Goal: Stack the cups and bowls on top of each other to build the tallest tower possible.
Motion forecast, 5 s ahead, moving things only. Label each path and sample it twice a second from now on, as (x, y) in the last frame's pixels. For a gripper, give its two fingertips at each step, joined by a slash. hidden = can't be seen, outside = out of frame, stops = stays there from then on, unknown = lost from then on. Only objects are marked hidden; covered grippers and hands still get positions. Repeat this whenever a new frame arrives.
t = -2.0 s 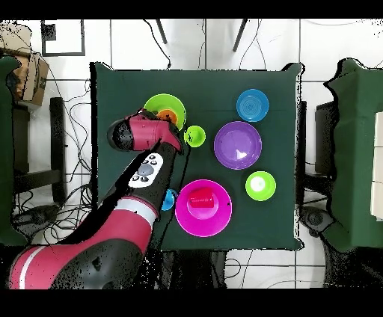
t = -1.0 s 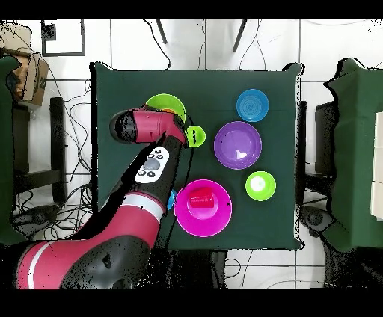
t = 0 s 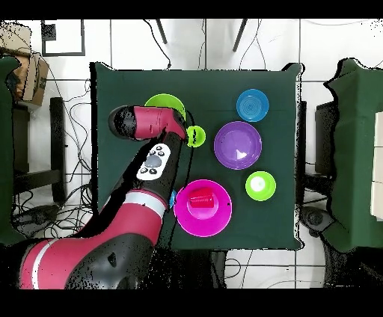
gripper: (159, 116)/(169, 121) (156, 114)/(166, 119) (155, 114)/(164, 119) (154, 113)/(164, 118) (154, 117)/(164, 122) (154, 113)/(163, 118) (151, 110)/(160, 115) (151, 106)/(162, 112) (151, 104)/(162, 110) (150, 124)/(162, 131) (156, 130)/(167, 137)

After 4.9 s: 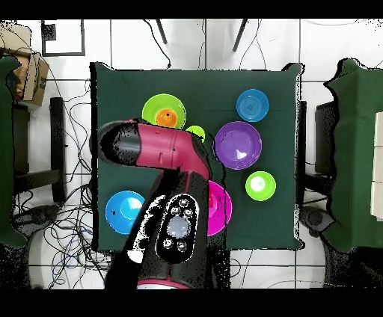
gripper: (153, 128)/(164, 136) (159, 139)/(170, 145) (143, 150)/(154, 155) (134, 154)/(146, 158) (144, 159)/(156, 164) (160, 165)/(170, 173) (166, 169)/(176, 179) (167, 171)/(176, 180) (159, 170)/(168, 179) (147, 166)/(156, 174) (138, 170)/(147, 178)

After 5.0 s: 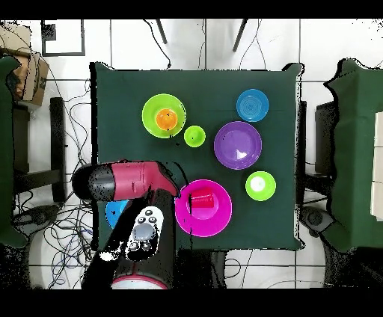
gripper: (138, 170)/(147, 178) (131, 175)/(141, 183) (129, 179)/(138, 187) (129, 180)/(138, 186) (128, 180)/(138, 186) (128, 180)/(138, 186) (131, 179)/(140, 185) (136, 177)/(146, 184) (140, 175)/(149, 181) (142, 179)/(152, 185) (143, 183)/(153, 189)

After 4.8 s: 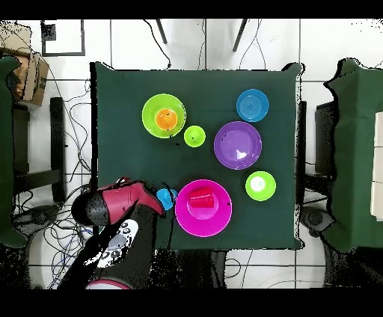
gripper: (142, 182)/(152, 188) (144, 182)/(154, 189) (148, 182)/(157, 188) (148, 181)/(158, 188) (149, 182)/(158, 189) (145, 182)/(154, 189) (134, 190)/(143, 197) (128, 194)/(137, 202) (128, 194)/(136, 201) (132, 200)/(139, 208) (141, 200)/(147, 209)

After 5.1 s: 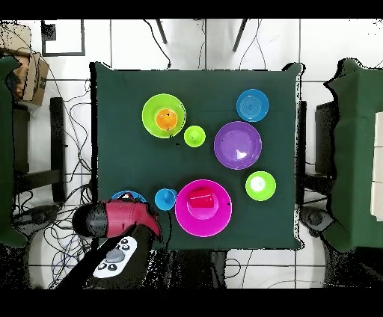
gripper: (142, 200)/(148, 209) (152, 201)/(158, 210) (154, 202)/(161, 211) (155, 203)/(162, 211) (153, 202)/(160, 211) (147, 203)/(154, 212) (140, 203)/(148, 212) (139, 199)/(146, 207) stops

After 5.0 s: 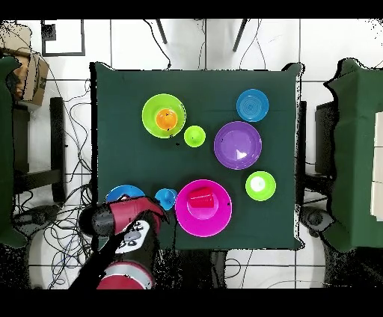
large blue bowl: (126, 206) (121, 207) (118, 208) (117, 208) (117, 208) (117, 208) (117, 208) (117, 208) (117, 208) (121, 209) (122, 210)
gripper: (139, 201)/(146, 209) (135, 198)/(142, 206) (124, 196)/(132, 204) (112, 199)/(121, 207) (108, 198)/(117, 205) (107, 193)/(116, 201) (105, 193)/(114, 201) (112, 198)/(120, 205) (124, 200)/(132, 207) (132, 199)/(140, 207) (134, 198)/(142, 206)

